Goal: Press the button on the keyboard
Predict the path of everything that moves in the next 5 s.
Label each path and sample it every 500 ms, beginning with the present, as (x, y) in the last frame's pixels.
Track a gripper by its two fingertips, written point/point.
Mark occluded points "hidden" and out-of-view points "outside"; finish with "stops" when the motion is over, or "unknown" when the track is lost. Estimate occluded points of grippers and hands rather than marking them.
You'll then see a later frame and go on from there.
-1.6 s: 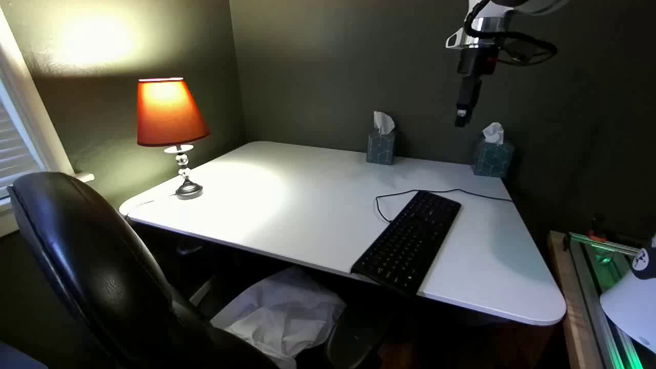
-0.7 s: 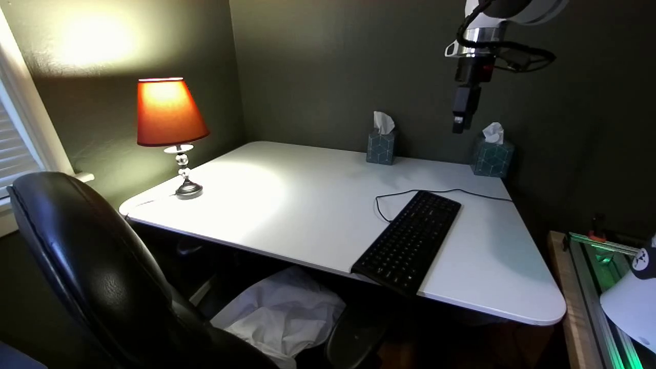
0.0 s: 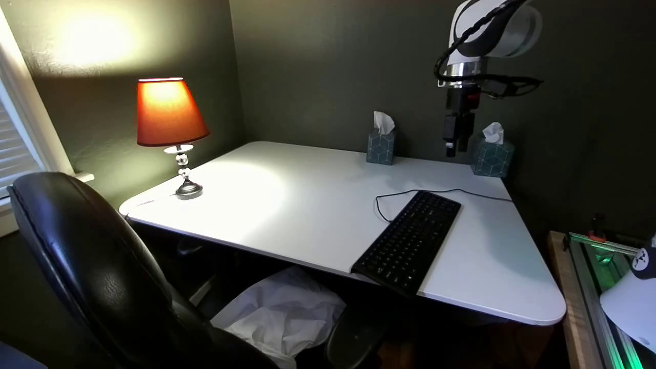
gripper: (462, 152)/(451, 157) (456, 167)/(451, 169) (452, 174)/(452, 174) (450, 178)/(450, 178) (449, 184)/(449, 184) (445, 187)/(445, 187) (441, 190)/(441, 190) stops

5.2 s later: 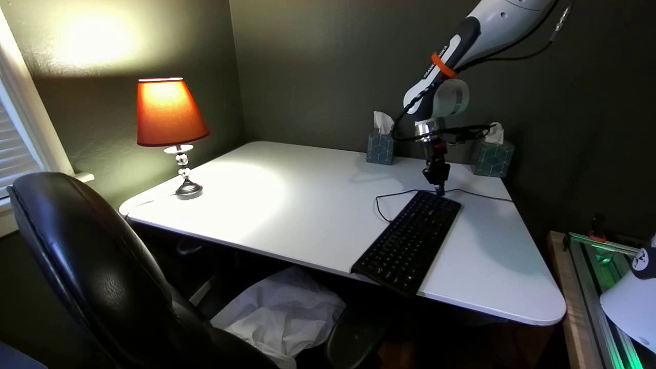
gripper: (442, 196)/(442, 196) (439, 195)/(439, 195) (438, 196)/(438, 196) (437, 197)/(436, 197) (436, 198)/(436, 198) (436, 198)/(436, 198) (435, 198)/(435, 198) (435, 198)/(435, 198) (435, 195)/(435, 195) (438, 190)/(433, 192) (440, 182)/(428, 187)

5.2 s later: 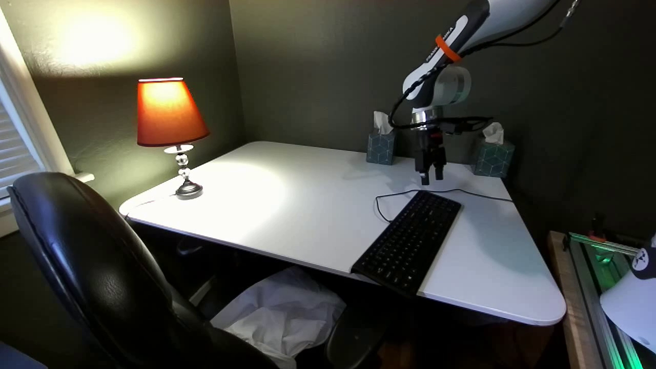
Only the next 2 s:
gripper: (439, 180)/(427, 185) (439, 178)/(427, 183) (440, 174)/(428, 179) (444, 171)/(431, 176) (447, 164)/(434, 169)

